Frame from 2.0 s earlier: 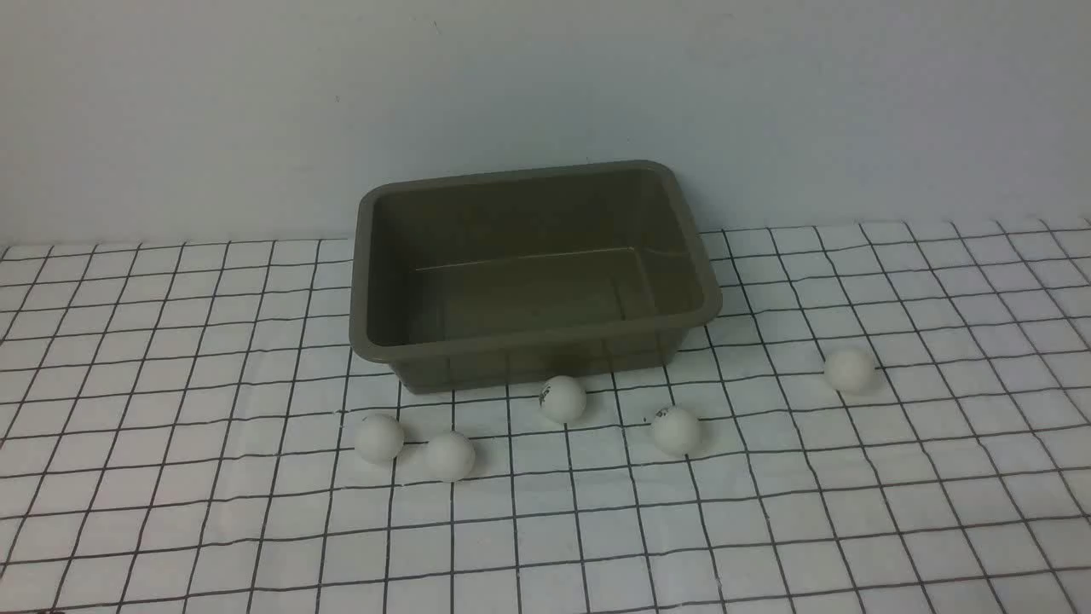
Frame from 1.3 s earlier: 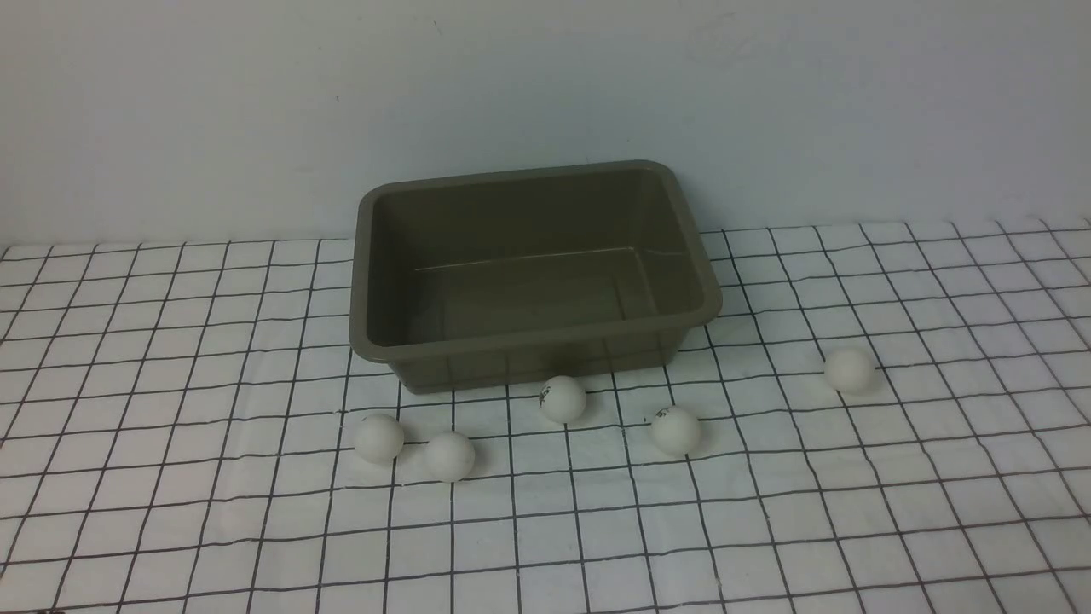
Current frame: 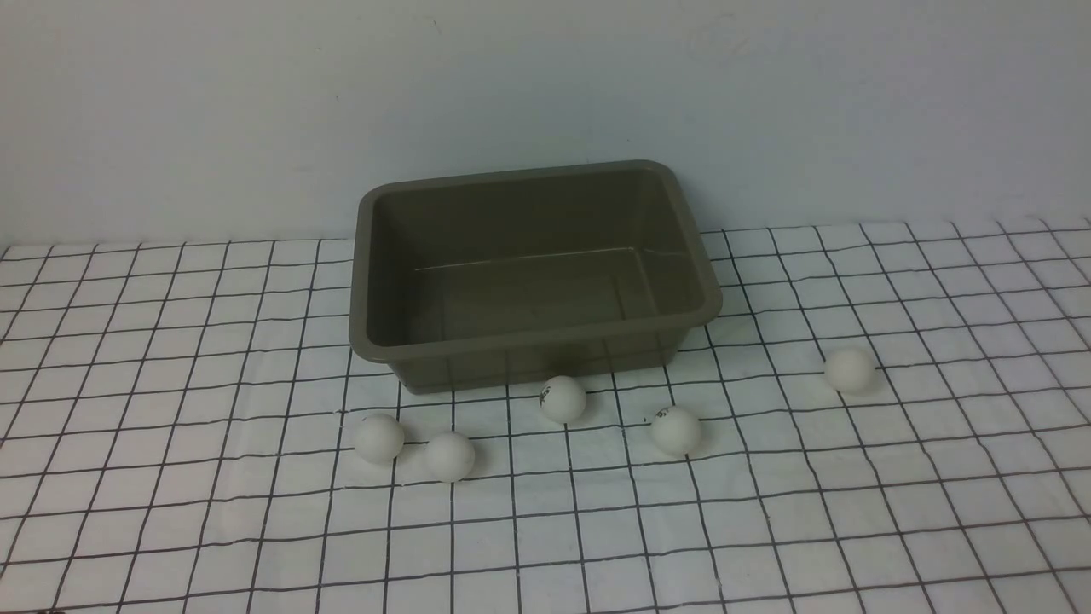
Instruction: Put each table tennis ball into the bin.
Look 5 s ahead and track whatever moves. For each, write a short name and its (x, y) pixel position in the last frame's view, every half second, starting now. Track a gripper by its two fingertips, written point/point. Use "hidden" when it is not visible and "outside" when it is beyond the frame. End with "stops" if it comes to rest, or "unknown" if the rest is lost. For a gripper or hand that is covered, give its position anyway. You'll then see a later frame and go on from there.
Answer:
robot's right gripper: outside outside outside outside outside (1028, 461)/outside (888, 270)/(946, 252) (909, 300)/(965, 288) (838, 302)/(889, 287) (834, 351)/(886, 332) (829, 358)/(879, 339)

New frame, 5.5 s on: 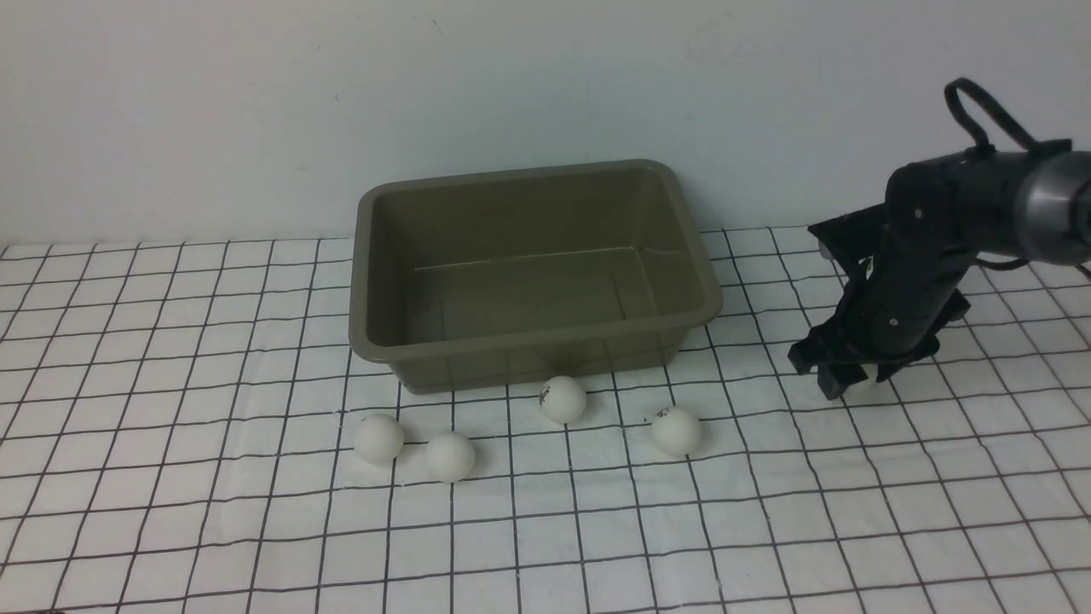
white table tennis ball: (851, 368) (780, 263) (658, 208) hidden (551, 298) (523, 290) (496, 278) (500, 282) (528, 289) (547, 285) (549, 278)
white ball with logo: (677, 430) (677, 430) (677, 430) (677, 430) (677, 430) (677, 430) (677, 430) (677, 430) (677, 430) hidden (609, 268)
robot's right gripper: (829, 388)/(868, 373) (781, 239)/(821, 230) (599, 260)/(634, 243) (593, 294)/(630, 276) (610, 201)/(654, 179) (752, 215)/(804, 188) (708, 388)/(752, 365) (655, 415)/(694, 389) (654, 443)/(692, 418) (648, 441)/(682, 420) (558, 208)/(596, 190)

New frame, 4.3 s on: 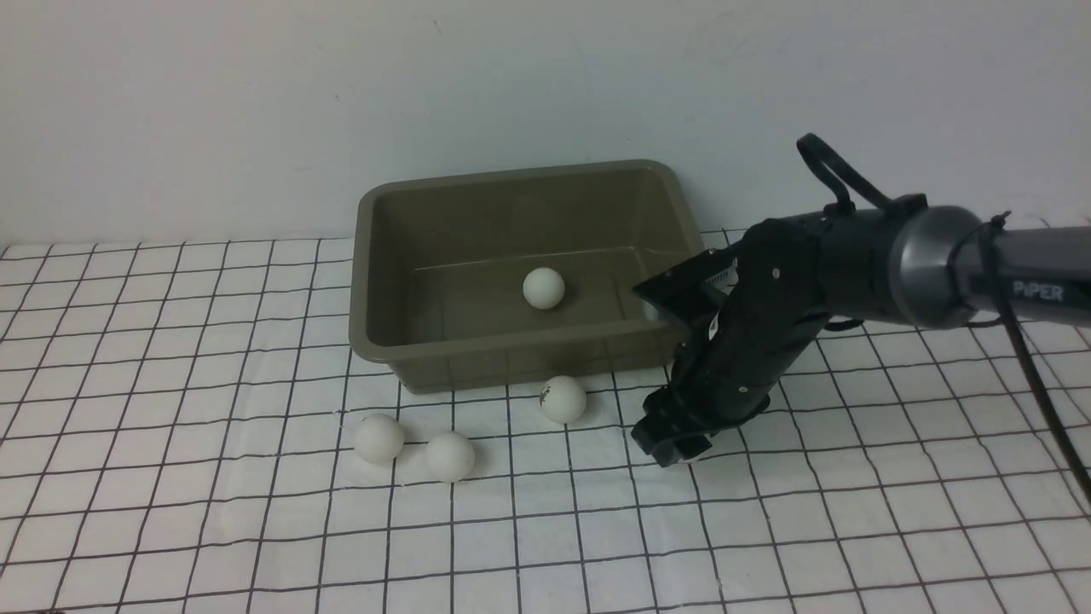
white ball with logo: hidden (609, 268) hidden (571, 310) (545, 316) (520, 321) (503, 334) (505, 325) (510, 317) stops
robot's right gripper: (661, 452)/(694, 430) (580, 288)/(617, 271) (558, 262)/(593, 242) (553, 246)/(593, 221) (608, 130)/(633, 112) outside (860, 205)/(861, 204) (679, 408)/(680, 408) (625, 381)/(626, 381) (591, 413)/(592, 412) (549, 382)/(550, 382)

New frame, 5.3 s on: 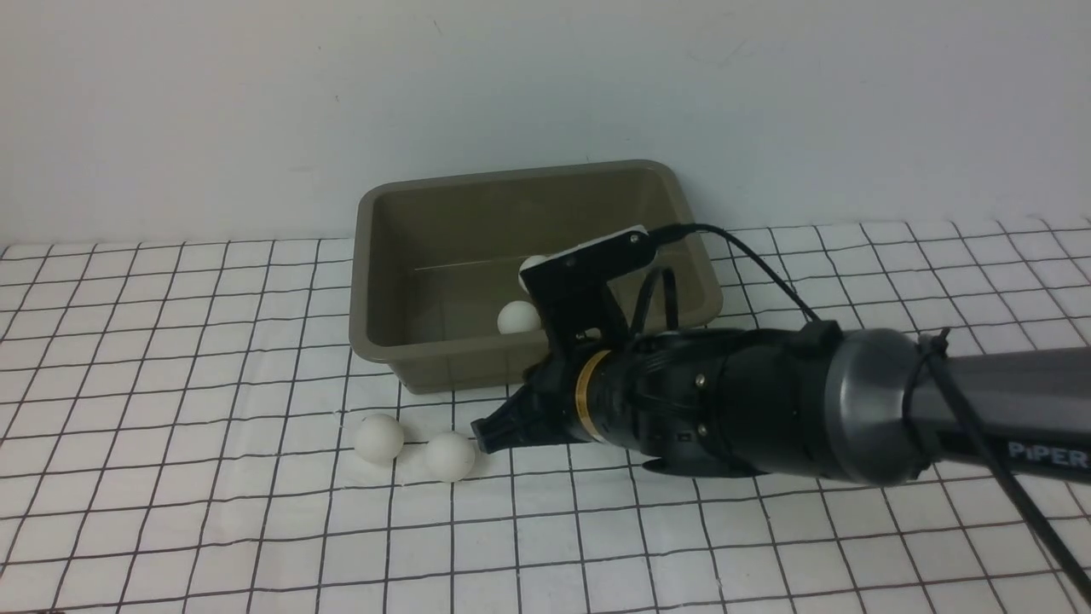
robot's right gripper: (544, 384)/(548, 383) (509, 406)/(570, 383) (530, 427)/(595, 399) (547, 410)/(611, 384) (538, 408)/(600, 382) (537, 393)/(599, 368) (535, 413)/(595, 388) (546, 404)/(586, 388) (507, 440)/(547, 410) (505, 224)/(551, 200) (566, 222)/(608, 202)

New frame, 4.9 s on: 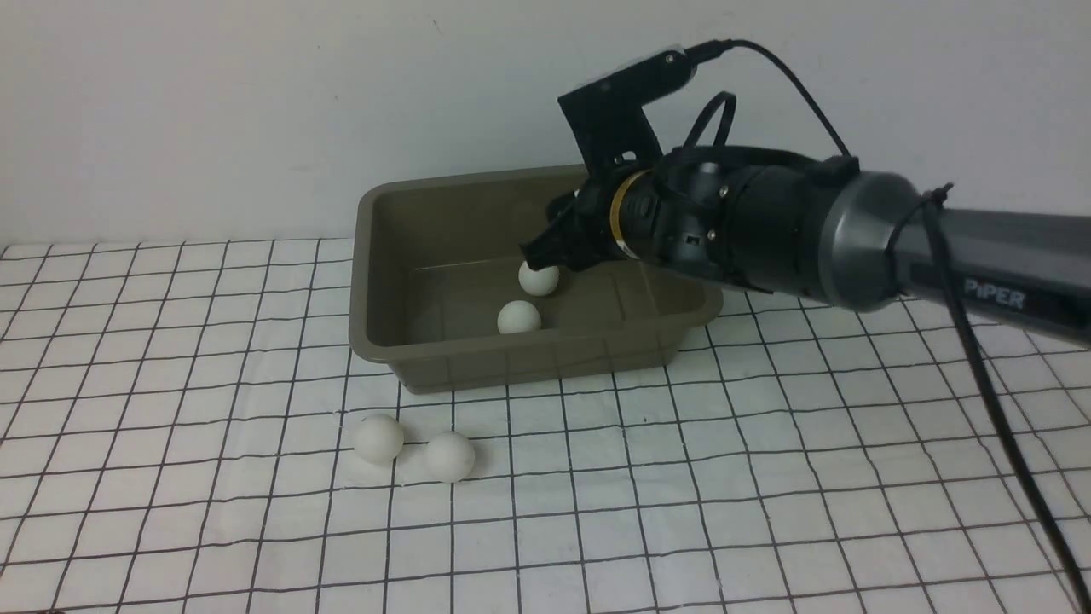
white ball with logo: hidden hidden hidden (592, 309) (583, 291) (575, 271) stops
robot's left gripper: outside outside outside outside outside outside outside (35, 529)/(35, 529) (40, 507)/(40, 507) (184, 332)/(188, 333) (288, 390)/(291, 391)
robot's right gripper: (565, 215)/(608, 196) (564, 240)/(604, 220) (564, 249)/(604, 228) (559, 269)/(609, 244) (670, 79)/(711, 57) (1089, 248)/outside outside outside outside outside outside

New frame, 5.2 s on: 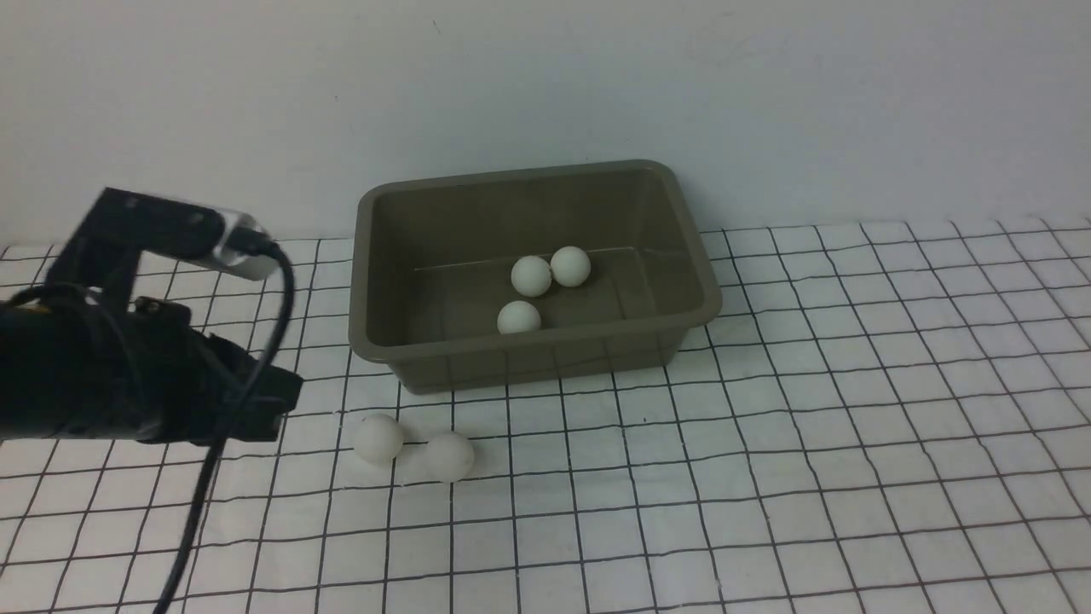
white table tennis ball: (378, 438) (378, 438) (378, 438) (378, 438) hidden hidden hidden hidden hidden (431, 310) (423, 300)
robot's left gripper: (341, 411)/(344, 412) (340, 390)/(359, 396) (343, 400)/(411, 421) (355, 412)/(422, 433) (364, 429)/(424, 449) (356, 445)/(395, 462) (304, 381)/(349, 401) (350, 241)/(395, 259) (412, 274)/(450, 292) (351, 184)/(419, 214) (345, 375)/(419, 403)

